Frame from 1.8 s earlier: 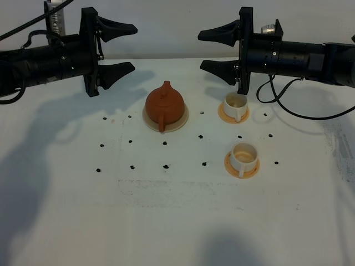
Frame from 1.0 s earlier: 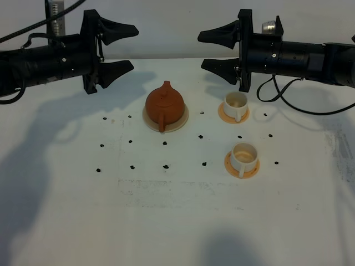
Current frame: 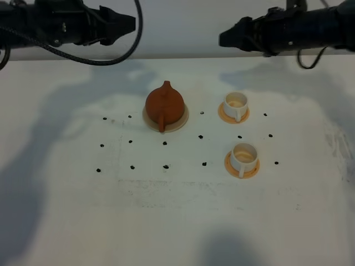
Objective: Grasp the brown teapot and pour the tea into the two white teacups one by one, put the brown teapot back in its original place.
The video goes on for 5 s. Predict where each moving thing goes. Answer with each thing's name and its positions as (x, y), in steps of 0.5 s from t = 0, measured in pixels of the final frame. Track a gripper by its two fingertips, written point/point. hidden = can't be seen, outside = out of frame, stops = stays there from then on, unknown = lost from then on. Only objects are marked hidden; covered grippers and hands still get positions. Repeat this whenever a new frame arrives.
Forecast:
left gripper: (135, 23)/(126, 30) (124, 44)/(113, 41) (129, 45)/(114, 40) (128, 66)/(106, 59) (137, 85)/(112, 78) (144, 101)/(118, 95) (148, 108)/(122, 102) (150, 108)/(123, 102) (151, 106)/(125, 101) (153, 105)/(127, 100) (155, 103)/(130, 99)
right gripper: (219, 38)/(221, 42) (272, 27)/(273, 40) (327, 8)/(329, 18) outside outside outside outside outside outside outside outside

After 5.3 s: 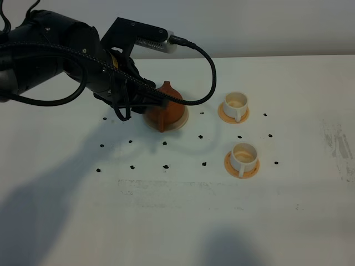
left gripper: (157, 103)/(131, 99) (160, 109)/(135, 106) (163, 115)/(137, 114) (168, 114)/(141, 114) (170, 115)/(145, 116) (170, 115)/(148, 117) (170, 116)/(152, 118) (167, 118)/(156, 119) (164, 118)/(158, 118) stops

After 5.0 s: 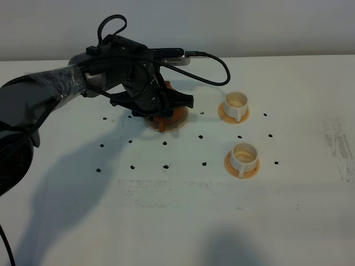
brown teapot: (165, 106) (165, 106) (165, 106) (165, 105) (166, 103) (169, 100) (180, 90) (194, 84) (203, 101) (206, 111) (209, 117)
left gripper: (164, 116)/(159, 116) (164, 116)/(159, 116) (164, 117)/(158, 117) (163, 117)/(157, 117) (162, 115)/(156, 114) (162, 113)/(156, 111) (169, 102)/(164, 99) (179, 93)/(175, 89) (184, 105)/(181, 101) (186, 112)/(185, 107) (188, 117)/(187, 112)

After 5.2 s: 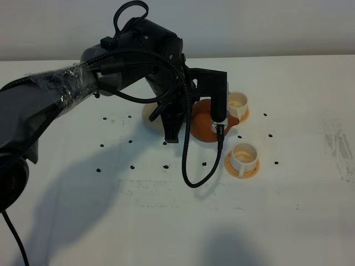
brown teapot: (210, 120) (213, 108) (214, 106) (210, 103) (208, 105) (207, 113) (207, 120) (209, 124) (213, 124) (217, 124) (217, 121)
left gripper: (189, 119)/(189, 114) (192, 107)/(192, 102) (191, 105)/(191, 100) (187, 101)/(187, 96) (185, 103)/(185, 98) (185, 109)/(186, 104) (185, 115)/(186, 110) (187, 117)/(189, 112) (193, 116)/(195, 111) (198, 114)/(200, 110) (198, 111)/(201, 107)

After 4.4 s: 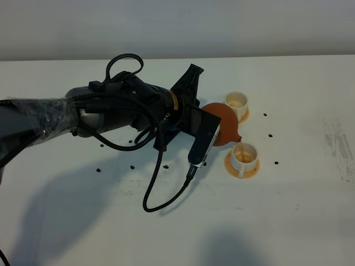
brown teapot: (217, 124) (217, 121) (217, 119) (218, 118) (218, 117) (216, 114) (217, 113) (218, 112) (219, 111) (217, 112) (214, 112)
left gripper: (197, 115)/(200, 110) (198, 112)/(201, 107) (199, 109)/(202, 104) (200, 108)/(202, 104) (199, 107)/(202, 103) (198, 105)/(201, 101) (199, 103)/(202, 99) (201, 102)/(204, 98) (201, 101)/(205, 97) (199, 103)/(203, 98) (194, 104)/(197, 99)

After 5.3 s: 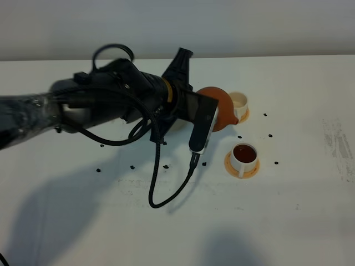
brown teapot: (212, 109) (204, 127) (196, 144) (190, 158) (191, 149) (189, 102) (187, 66) (195, 76) (204, 78) (210, 78) (209, 80)
left gripper: (191, 102)/(192, 97) (183, 123)/(184, 118) (176, 144)/(175, 139) (170, 160)/(168, 155) (171, 151)/(169, 146) (166, 105)/(165, 100) (164, 70)/(163, 65) (174, 79)/(173, 74) (183, 79)/(183, 74) (189, 78)/(189, 73) (189, 79)/(189, 74)

